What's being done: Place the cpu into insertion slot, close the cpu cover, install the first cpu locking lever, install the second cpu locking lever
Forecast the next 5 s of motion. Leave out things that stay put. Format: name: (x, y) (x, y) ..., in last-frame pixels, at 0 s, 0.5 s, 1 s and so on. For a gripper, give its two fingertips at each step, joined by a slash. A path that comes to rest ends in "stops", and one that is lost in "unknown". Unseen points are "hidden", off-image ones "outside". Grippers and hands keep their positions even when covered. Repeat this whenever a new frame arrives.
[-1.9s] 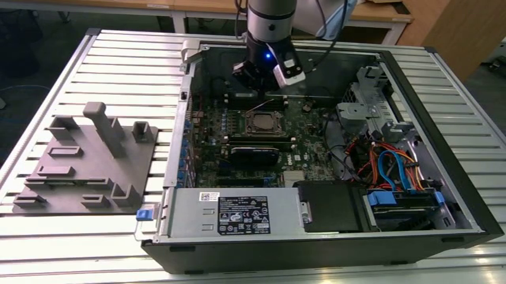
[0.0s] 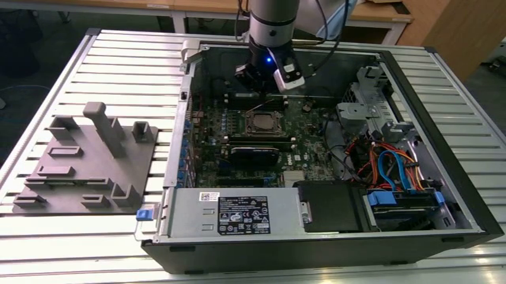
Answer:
gripper: (261, 107)/(261, 107) (262, 107)/(262, 107) (263, 107)/(263, 107) (264, 107)/(264, 107) (265, 108)/(265, 108) (267, 108)/(266, 108) (267, 110)/(267, 110) (268, 111)/(268, 111) stops

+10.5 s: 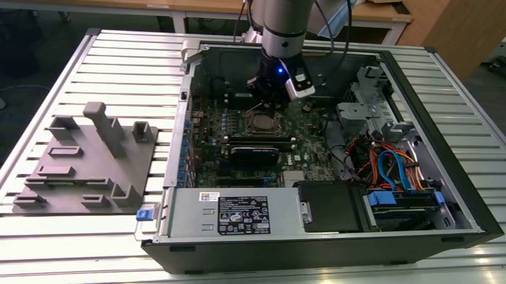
gripper: (270, 118)/(270, 118) (270, 118)/(270, 118) (270, 121)/(270, 121) (267, 122)/(267, 122) (263, 122)/(263, 122) (261, 122)/(261, 122) (259, 121)/(259, 121) (258, 119)/(258, 119) (257, 118)/(257, 118) (256, 115)/(256, 115) (256, 113)/(256, 113)

